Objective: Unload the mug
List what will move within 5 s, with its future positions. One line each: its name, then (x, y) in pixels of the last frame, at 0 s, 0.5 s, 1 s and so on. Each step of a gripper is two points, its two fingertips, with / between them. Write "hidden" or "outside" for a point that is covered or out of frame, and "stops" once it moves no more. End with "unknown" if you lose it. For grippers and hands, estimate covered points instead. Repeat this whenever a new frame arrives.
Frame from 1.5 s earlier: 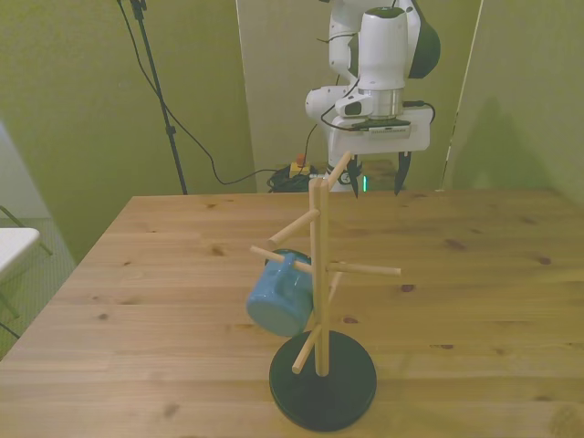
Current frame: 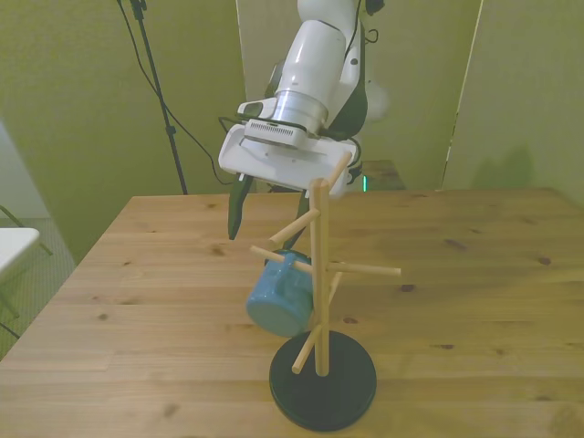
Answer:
blue mug: (282, 292) (282, 294) (281, 295) (281, 297) (280, 296) (283, 288) (283, 275) (276, 258) (250, 235) (253, 224) (298, 230)
gripper: (236, 237)/(283, 252) (226, 262)/(273, 279) (223, 283)/(271, 302) (240, 291)/(283, 305) (257, 294)/(275, 300) (264, 289)/(265, 289) (264, 273)/(264, 273) (251, 256)/(252, 257) (190, 235)/(190, 235) (265, 207)/(265, 207) (346, 206)/(346, 206)

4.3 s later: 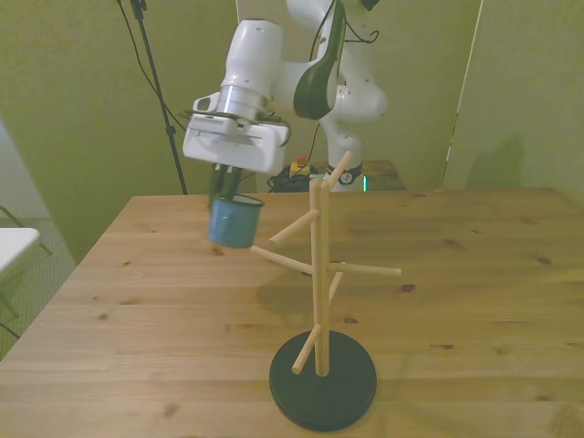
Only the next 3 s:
blue mug: (235, 221) (280, 228) (325, 235) (360, 241) stops
gripper: (211, 220)/(211, 220) (329, 197)/(329, 197) (346, 228)/(346, 228) (341, 242)/(341, 242) (339, 245)/(339, 245) (333, 243)/(340, 243) (326, 209)/(349, 208)

